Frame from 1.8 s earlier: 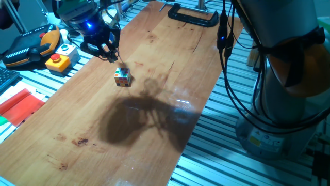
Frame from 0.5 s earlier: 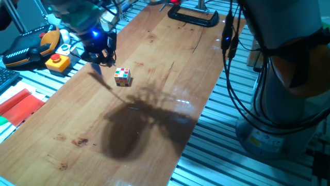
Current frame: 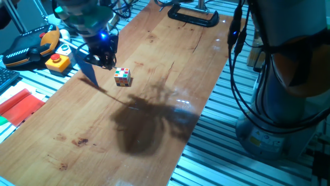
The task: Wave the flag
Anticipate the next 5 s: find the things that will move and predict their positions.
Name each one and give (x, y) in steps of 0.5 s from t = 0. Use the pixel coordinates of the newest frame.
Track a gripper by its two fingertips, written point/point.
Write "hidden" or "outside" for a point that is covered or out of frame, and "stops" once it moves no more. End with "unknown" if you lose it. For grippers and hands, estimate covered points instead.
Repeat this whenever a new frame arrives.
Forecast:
blue flag on white stick: (89, 65) (82, 69) (86, 74) (90, 78) (92, 83) (94, 87) (94, 90) stops
gripper: (110, 68)/(110, 67) (111, 70)/(111, 69) (113, 74)/(114, 73) (115, 80)/(116, 79) (113, 84)/(119, 78) (111, 79)/(119, 71) (116, 69)/(116, 68) (118, 65)/(118, 65) (119, 65)/(119, 65) stops

